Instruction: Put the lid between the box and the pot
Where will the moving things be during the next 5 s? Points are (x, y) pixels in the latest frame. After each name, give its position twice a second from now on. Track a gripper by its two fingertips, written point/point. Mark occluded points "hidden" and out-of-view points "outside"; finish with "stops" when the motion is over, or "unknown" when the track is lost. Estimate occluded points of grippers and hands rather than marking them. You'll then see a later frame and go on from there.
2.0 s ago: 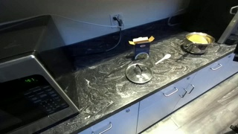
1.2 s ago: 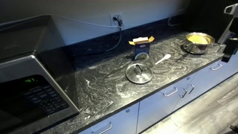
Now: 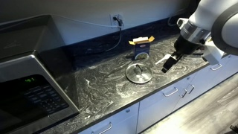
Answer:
glass pot lid: (139, 73) (139, 73) (139, 73) (139, 73) (139, 73) (139, 73) (140, 73) (140, 72) (152, 61) (167, 48) (174, 39)
gripper: (173, 62)/(164, 71) (172, 63)/(162, 70) (164, 63)/(153, 68) (156, 63)/(144, 68) (148, 65)/(136, 70) (146, 65)/(135, 69) (143, 67)/(137, 70) (141, 68)/(139, 68) (151, 60)/(149, 61) (167, 44)/(165, 45) (185, 21)/(183, 22)

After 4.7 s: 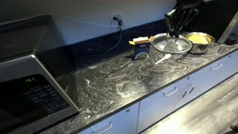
glass pot lid: (171, 44) (175, 37) (179, 30) (182, 23) (174, 28) (171, 38) (168, 45) (167, 46) (166, 44) (165, 44) (165, 46)
gripper: (173, 35)/(171, 36) (187, 22)/(184, 22) (186, 23)/(183, 24) (185, 18)/(182, 18) (176, 23)/(174, 24) (172, 34)/(170, 34) (170, 42)/(168, 42) (168, 42)/(167, 42) (169, 38)/(167, 38) (167, 40)/(165, 40) (167, 43)/(165, 43)

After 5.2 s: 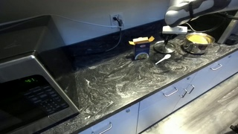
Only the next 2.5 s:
gripper: (167, 43)/(165, 43) (169, 42)/(162, 41) (171, 32)/(159, 31) (179, 23)/(165, 22) (200, 18)/(183, 21) (221, 13)/(203, 17)

